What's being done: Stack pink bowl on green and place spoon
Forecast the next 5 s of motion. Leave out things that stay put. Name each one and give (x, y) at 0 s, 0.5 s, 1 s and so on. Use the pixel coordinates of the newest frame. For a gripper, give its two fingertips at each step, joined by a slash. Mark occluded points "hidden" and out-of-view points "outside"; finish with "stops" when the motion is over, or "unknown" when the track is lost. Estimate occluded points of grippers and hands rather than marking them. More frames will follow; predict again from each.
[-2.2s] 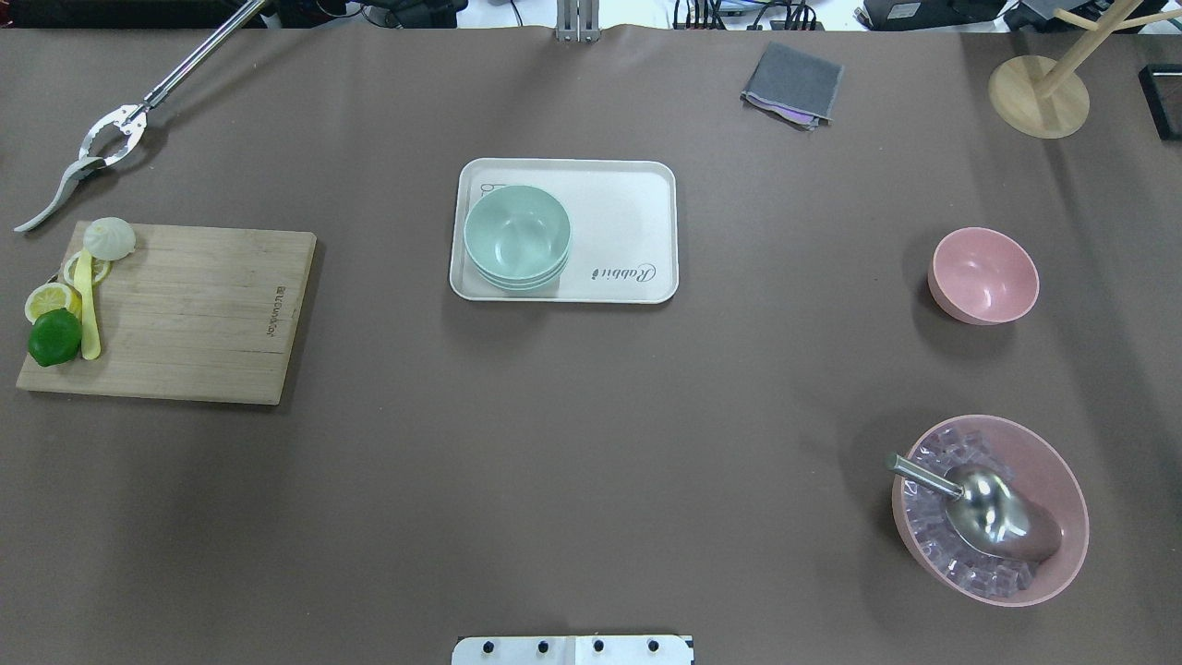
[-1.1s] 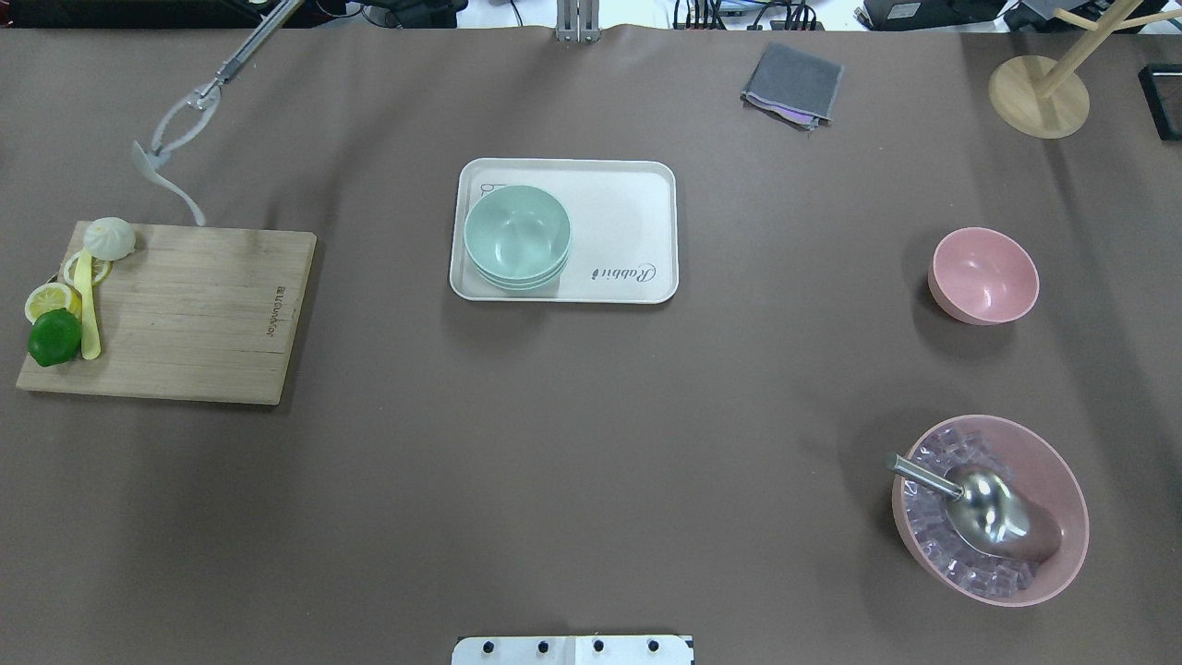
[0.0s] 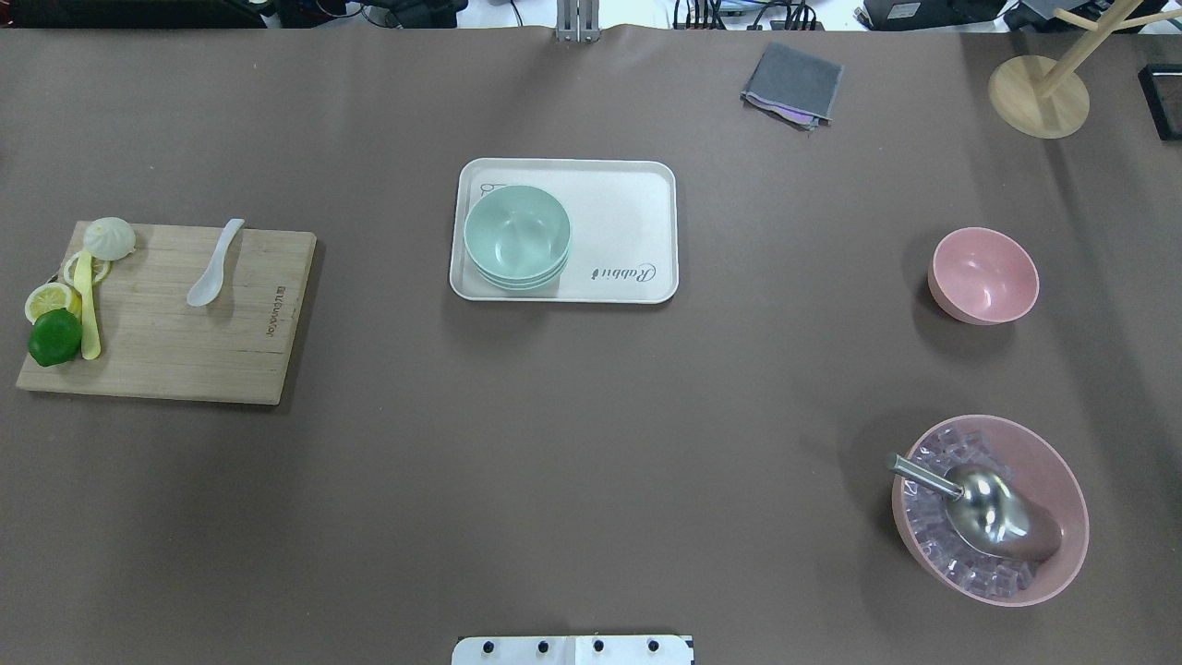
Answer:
small pink bowl: (983, 275) (983, 275) (983, 275) (983, 275) (983, 275) (983, 275) (983, 275) (979, 275) (958, 248) (913, 198) (822, 173)
robot's left gripper: outside outside outside outside outside/(26, 136) outside/(35, 143) outside/(36, 147) outside/(38, 149) outside/(40, 150) outside/(43, 152) (0, 130)/(54, 158)
robot's right gripper: outside outside outside (1154, 163)/outside (1064, 199)/(1138, 188) (1011, 237)/(1074, 237) (999, 265)/(1049, 267) (1009, 275)/(1028, 276) (1004, 256)/(1006, 256) (936, 187)/(938, 187) (807, 159)/(810, 160)

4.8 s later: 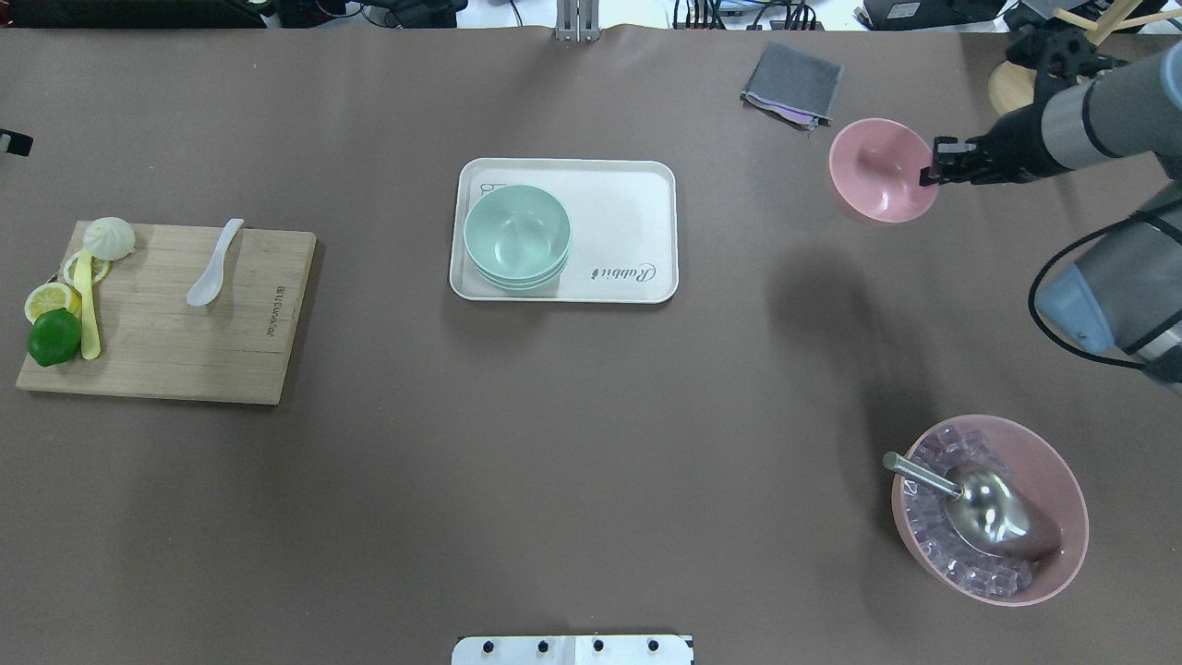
small pink bowl: (883, 170) (755, 176) (627, 183) (531, 202) (513, 216) (514, 223) stops
robot's left gripper: outside/(47, 155) (6, 134)/(59, 162) (9, 137)/(62, 164) (10, 137)/(63, 165) (11, 139)/(63, 166) (11, 139)/(64, 166) (11, 139)/(64, 166) (10, 139)/(63, 166) (22, 149)/(75, 173) (130, 192)/(187, 209) (208, 223)/(262, 238)
robot's right gripper: (870, 162)/(872, 163) (746, 172)/(749, 173) (640, 208)/(643, 209) (573, 220)/(576, 221) (567, 231)/(570, 232) (565, 237)/(568, 238) (567, 247)/(569, 247) (555, 236)/(575, 242) (572, 204)/(639, 222) (719, 180)/(788, 185) (880, 135)/(949, 129)

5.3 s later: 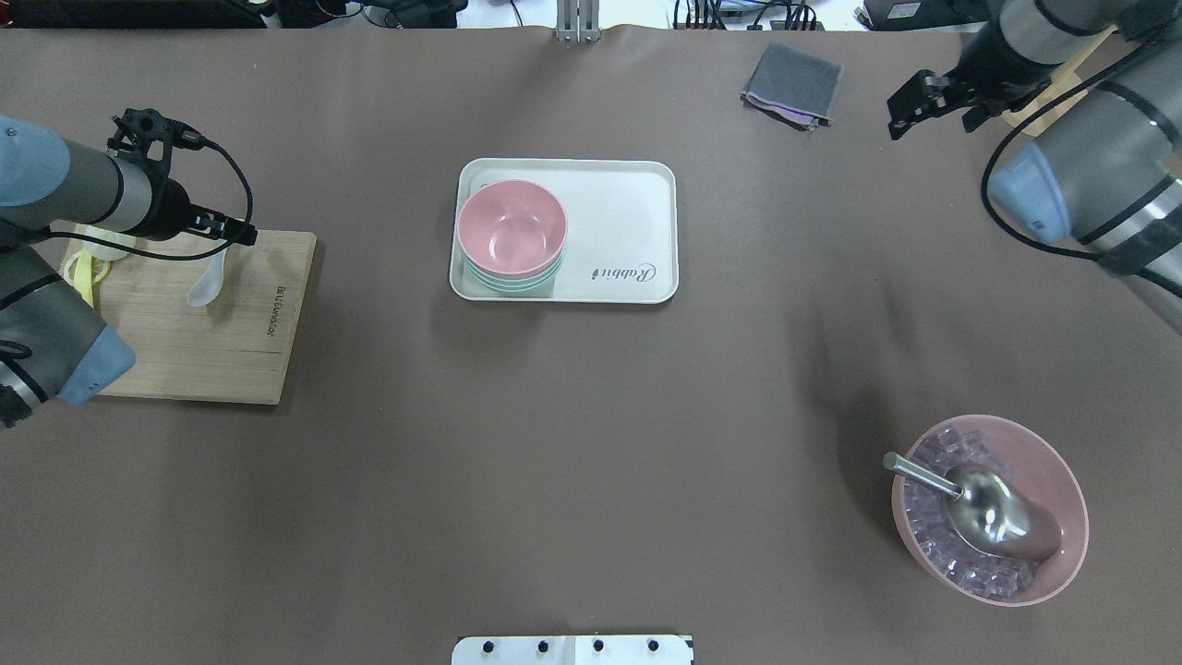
white spoon: (212, 266) (209, 266) (253, 247) (301, 226) (352, 208) (418, 202) (484, 197) (532, 198) (513, 219) stops
robot's left gripper: (217, 231)/(263, 245) (228, 241)/(247, 247) (237, 239)/(247, 242) (266, 214)/(277, 216) (371, 178)/(382, 178) (492, 182)/(503, 183) (539, 159)/(550, 159) (541, 162)/(551, 162) (523, 187)/(533, 189) (507, 183)/(547, 193) (406, 151)/(457, 159)
robot's right gripper: (976, 132)/(1043, 120) (1020, 135)/(1088, 121) (1023, 137)/(1091, 122) (1046, 162)/(1114, 149) (1076, 167)/(1146, 155) (1108, 171)/(1179, 161) (1113, 169)/outside (1112, 166)/outside (1112, 165)/outside (1121, 166)/outside (1167, 178)/outside

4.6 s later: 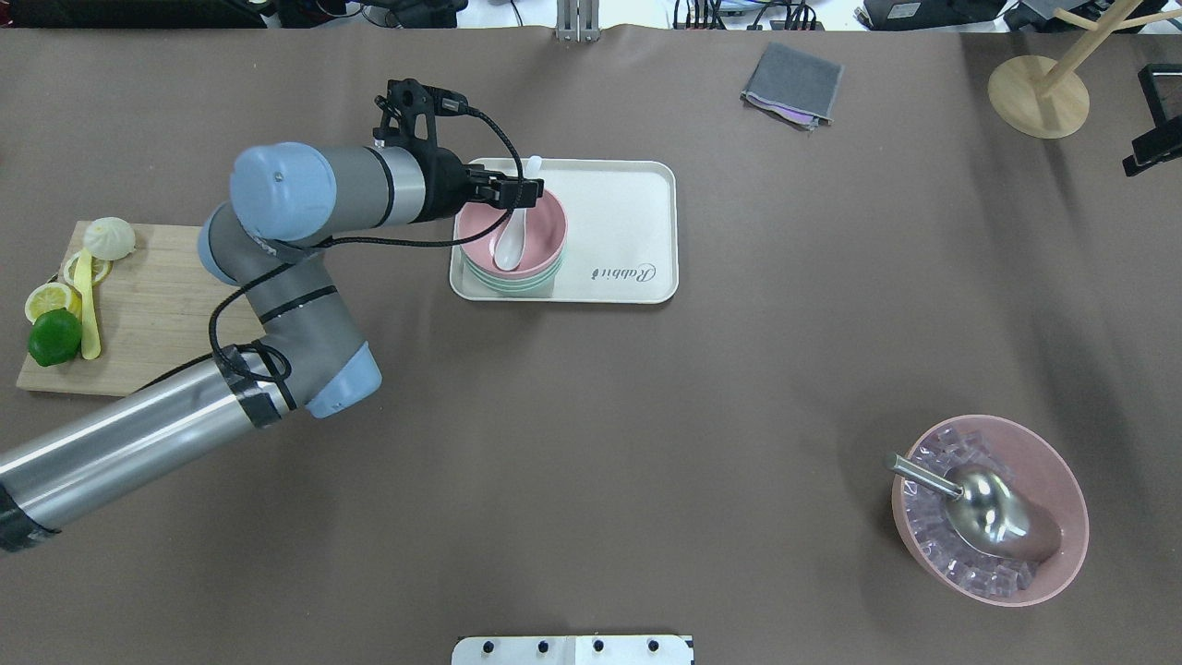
robot's left gripper: (494, 176)/(545, 189) (357, 143)/(407, 149) (151, 124)/(202, 130) outside outside outside outside outside outside stops
robot's right gripper: (1130, 168)/outside outside outside outside outside outside outside outside outside outside outside

